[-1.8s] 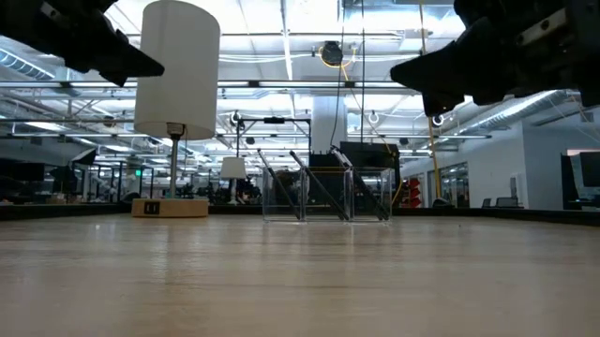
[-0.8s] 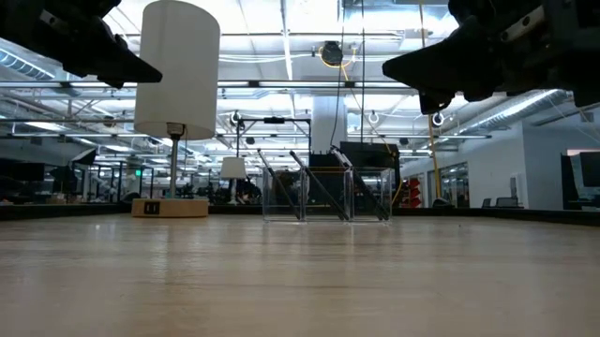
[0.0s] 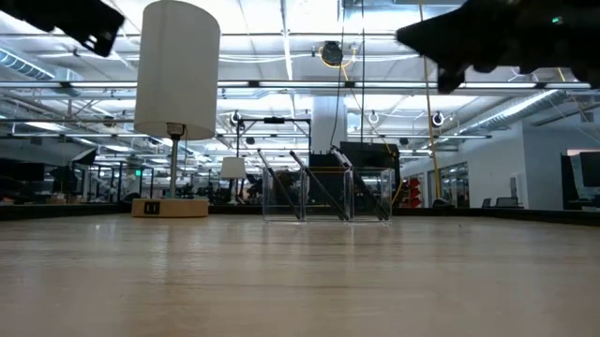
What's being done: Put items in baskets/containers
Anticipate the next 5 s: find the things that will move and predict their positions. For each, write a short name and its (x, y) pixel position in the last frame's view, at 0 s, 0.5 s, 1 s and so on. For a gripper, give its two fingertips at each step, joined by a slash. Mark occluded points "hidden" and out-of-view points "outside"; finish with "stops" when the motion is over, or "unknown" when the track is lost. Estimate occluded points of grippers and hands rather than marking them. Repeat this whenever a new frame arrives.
robot's left gripper: (126, 22)/(120, 18) (97, 11)/(92, 7) (126, 21)/(125, 19) (145, 65)/(144, 63) (143, 100)/(143, 99) (142, 82)/(142, 82) (131, 39)/(130, 38) (133, 49)/(131, 47) (133, 49)/(131, 46) (132, 55)/(129, 51) (133, 48)/(130, 45)
robot's right gripper: (391, 31)/(391, 31) (450, 33)/(450, 33) (437, 38)/(437, 38) (429, 64)/(429, 64) (422, 109)/(422, 109) (444, 36)/(444, 36) (463, 40)/(463, 40) (446, 77)/(446, 77) (443, 56)/(443, 56) (435, 80)/(435, 80) (433, 95)/(433, 95)

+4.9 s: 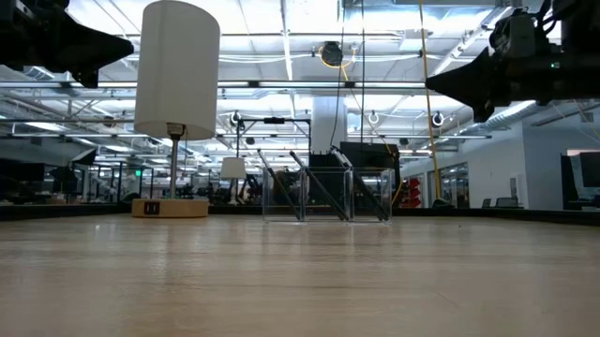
robot's left gripper: (132, 48)/(130, 45) (133, 44)/(132, 43) (137, 48)/(137, 48) (143, 57)/(142, 57) (148, 68)/(148, 68) (134, 27)/(134, 27) (124, 19)/(123, 19) (127, 36)/(126, 35) (131, 48)/(131, 48) (144, 88)/(143, 88) (144, 88)/(142, 86)
robot's right gripper: (433, 93)/(433, 93) (431, 78)/(431, 78) (436, 52)/(436, 52) (434, 70)/(434, 70) (439, 62)/(439, 62) (456, 31)/(456, 31) (461, 39)/(461, 39) (461, 36)/(461, 36) (480, 5)/(480, 5) (473, 25)/(473, 25) (468, 48)/(468, 48)

